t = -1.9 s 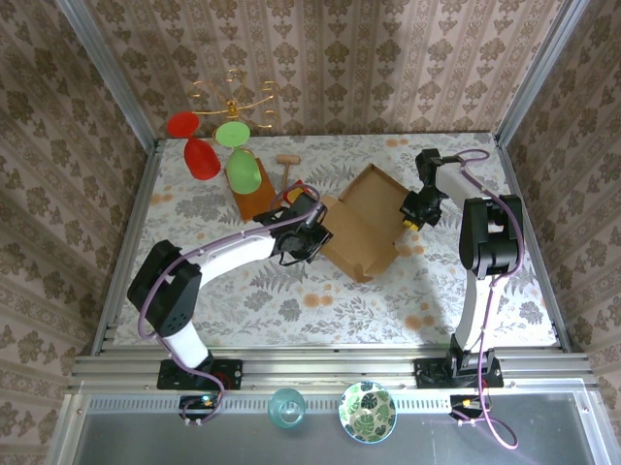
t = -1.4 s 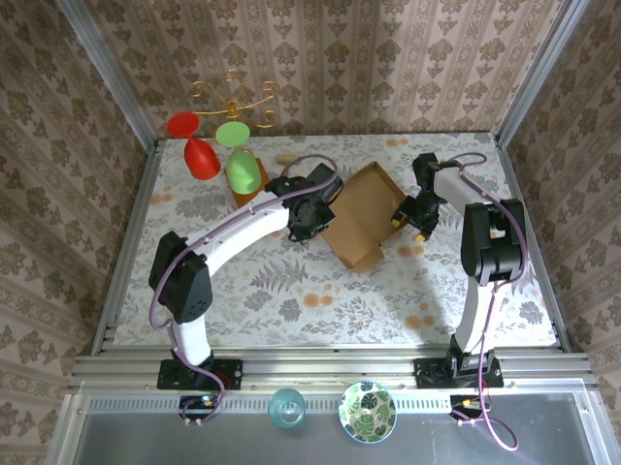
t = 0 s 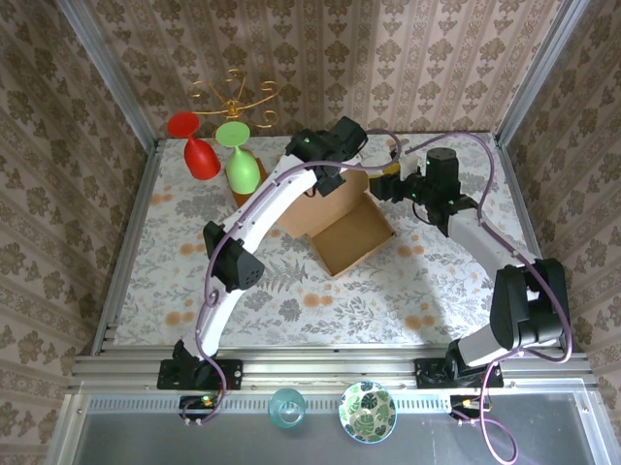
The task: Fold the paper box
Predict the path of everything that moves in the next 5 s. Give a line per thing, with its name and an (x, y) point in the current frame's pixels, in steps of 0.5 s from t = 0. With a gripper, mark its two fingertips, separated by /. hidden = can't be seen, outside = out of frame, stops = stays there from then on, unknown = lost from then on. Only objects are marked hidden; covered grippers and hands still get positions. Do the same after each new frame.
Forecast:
brown cardboard box: (342, 223) (344, 224) (347, 224) (351, 226) (353, 228) (354, 228) (354, 221) (354, 215) (355, 219) (358, 220) (361, 225)
robot's left gripper: (318, 175)/(319, 176) (330, 178)/(330, 179) (322, 174)/(337, 190) (275, 214)/(293, 214) (290, 216)/(308, 216) (300, 213)/(308, 213) (309, 198)/(310, 198) (311, 193)/(312, 193) (314, 205)/(315, 205) (318, 210)/(319, 210) (320, 209)/(321, 209)
robot's right gripper: (368, 178)/(382, 170) (361, 183)/(369, 176) (372, 183)/(372, 183) (384, 192)/(384, 191) (384, 191)/(384, 191) (384, 193)/(384, 193) (385, 190)/(385, 189) (384, 186)/(384, 186) (386, 201)/(387, 201) (391, 199)/(391, 199) (392, 204)/(393, 204)

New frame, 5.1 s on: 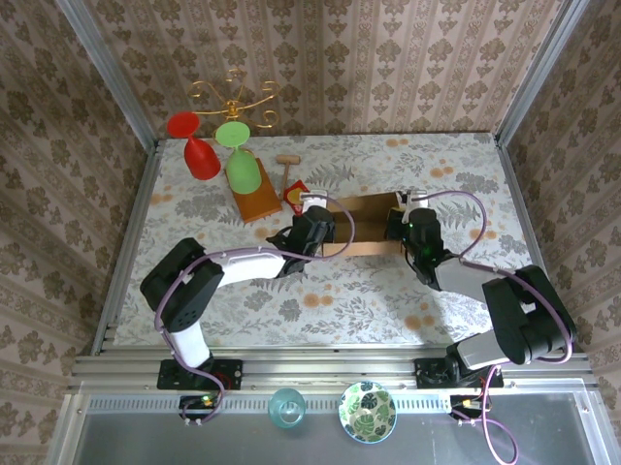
brown cardboard box: (362, 226) (365, 231) (367, 237) (368, 238) (369, 238) (366, 238) (367, 238) (369, 239) (375, 237) stops
robot's left gripper: (322, 212)/(322, 212) (329, 220)/(330, 220) (329, 221)/(329, 221) (328, 222)/(329, 222) (328, 222)/(329, 222) (314, 228)/(331, 231) (294, 230)/(311, 227) (315, 238)/(329, 233) (325, 238)/(338, 233) (329, 241)/(341, 237) (333, 242)/(342, 240)
robot's right gripper: (393, 209)/(394, 209) (398, 220)/(408, 222) (406, 221)/(417, 231) (392, 197)/(394, 213) (381, 205)/(382, 215) (384, 225)/(384, 226) (386, 237)/(386, 239) (388, 249)/(392, 263) (408, 224)/(422, 241) (409, 215)/(425, 227) (398, 223)/(411, 231)

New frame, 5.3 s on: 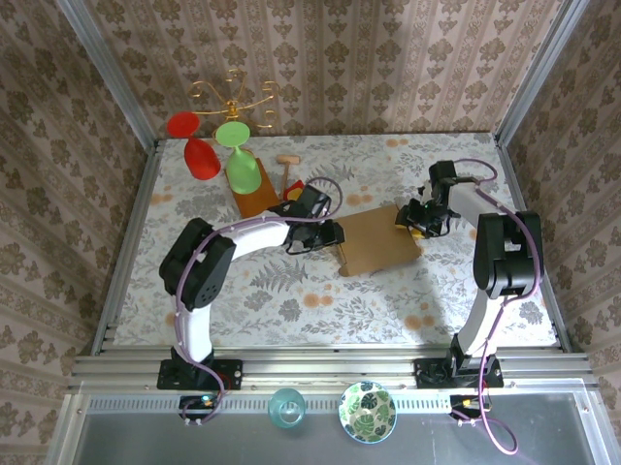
brown cardboard box: (376, 240) (375, 243) (374, 245) (366, 244) (364, 240) (362, 237) (363, 243) (366, 248) (366, 244) (367, 240) (366, 238)
robot's left gripper: (332, 242)/(341, 240) (333, 247)/(339, 245) (337, 246)/(338, 246) (325, 246)/(326, 246) (324, 246)/(325, 246) (311, 221)/(322, 217) (313, 227)/(327, 240) (302, 242)/(315, 261) (319, 214)/(331, 230) (320, 220)/(329, 232) (328, 219)/(332, 225)
robot's right gripper: (399, 225)/(411, 232) (398, 231)/(409, 238) (398, 228)/(412, 238) (394, 222)/(409, 238) (377, 224)/(387, 235) (380, 224)/(385, 235) (384, 237)/(388, 250) (386, 244)/(389, 257) (385, 242)/(388, 255) stops

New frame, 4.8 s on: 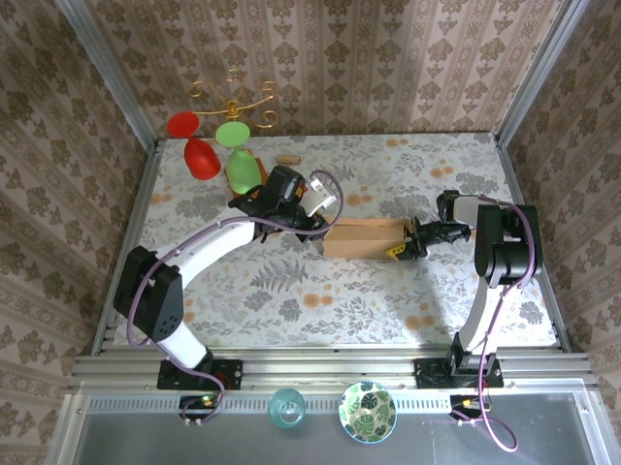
robot's right gripper: (385, 240)/(387, 252) (385, 238)/(387, 250) (385, 236)/(387, 248) (388, 231)/(390, 249) (393, 220)/(397, 244) (408, 200)/(415, 228) (410, 168)/(422, 174) (409, 181)/(420, 180) (401, 192)/(411, 190) (398, 191)/(407, 189) (400, 191)/(406, 190)

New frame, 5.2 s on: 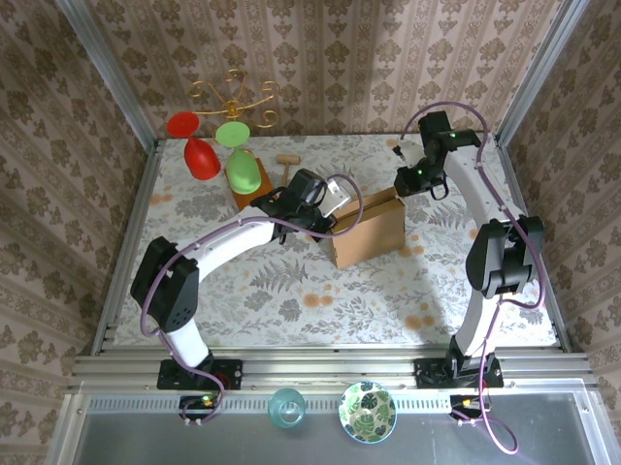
brown cardboard box: (367, 228) (367, 228) (367, 228) (368, 230) (368, 234) (368, 237) (368, 239) (368, 240) (370, 243) (368, 241) (366, 238)
robot's left gripper: (332, 221)/(333, 222) (332, 221)/(333, 222) (332, 221)/(333, 222) (332, 220)/(333, 222) (332, 220)/(334, 222) (330, 221)/(332, 224) (331, 223)/(333, 224) (331, 223)/(332, 223) (325, 217)/(333, 224) (317, 215)/(330, 223) (313, 206)/(326, 211)
robot's right gripper: (399, 191)/(403, 190) (401, 191)/(403, 190) (401, 191)/(402, 191) (403, 193)/(403, 192) (402, 195)/(402, 194) (401, 202)/(402, 202) (404, 209)/(405, 209) stops

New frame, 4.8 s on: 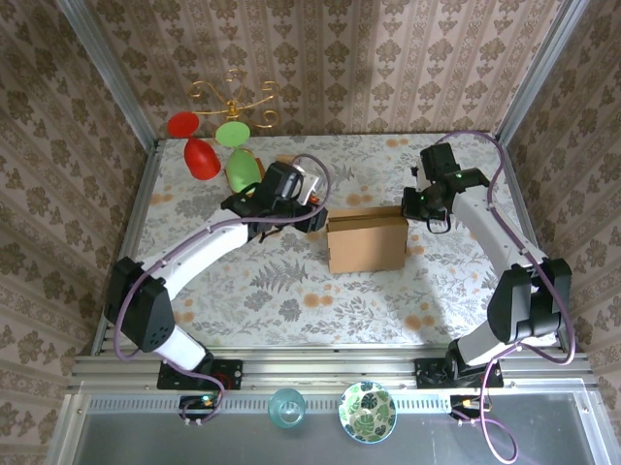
brown cardboard box: (367, 239) (366, 236) (366, 236) (365, 236) (361, 236) (359, 236) (357, 236) (355, 237) (354, 235) (353, 226) (353, 223)
robot's left gripper: (310, 210)/(324, 216) (322, 214)/(331, 219) (361, 248)/(365, 251) (369, 245)/(374, 247) (367, 248)/(372, 250) (368, 248)/(372, 250) (368, 248)/(373, 250) (370, 249)/(374, 251) (370, 248)/(374, 250) (374, 242)/(379, 244) (342, 219)/(351, 221)
robot's right gripper: (406, 213)/(406, 213) (405, 211)/(405, 211) (404, 211)/(405, 212) (405, 212)/(405, 212) (402, 215)/(403, 215) (401, 220)/(402, 220) (399, 221)/(400, 221) (396, 228)/(397, 228) (395, 231)/(396, 231) (393, 227)/(394, 227) (390, 217)/(390, 217)

